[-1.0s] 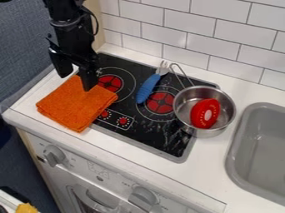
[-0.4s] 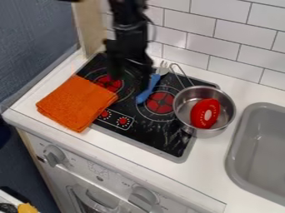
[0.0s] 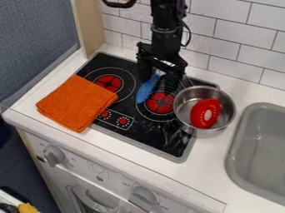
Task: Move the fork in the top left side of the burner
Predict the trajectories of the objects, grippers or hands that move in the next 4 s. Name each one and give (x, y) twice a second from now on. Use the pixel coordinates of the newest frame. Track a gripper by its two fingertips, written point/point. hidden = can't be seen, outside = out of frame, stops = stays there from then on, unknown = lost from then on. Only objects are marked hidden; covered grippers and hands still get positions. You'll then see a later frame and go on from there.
blue-handled fork: (151, 83) (151, 83) (150, 82) (149, 81) (132, 72) (107, 60) (98, 61) (99, 65) (99, 66)
black robot gripper: (144, 81)/(171, 90) (137, 82)/(160, 94) (136, 83)/(155, 94) (137, 84)/(151, 92) (119, 77)/(131, 83) (92, 66)/(105, 72) (85, 67)/(97, 72) (84, 66)/(99, 74) (82, 59)/(102, 69)

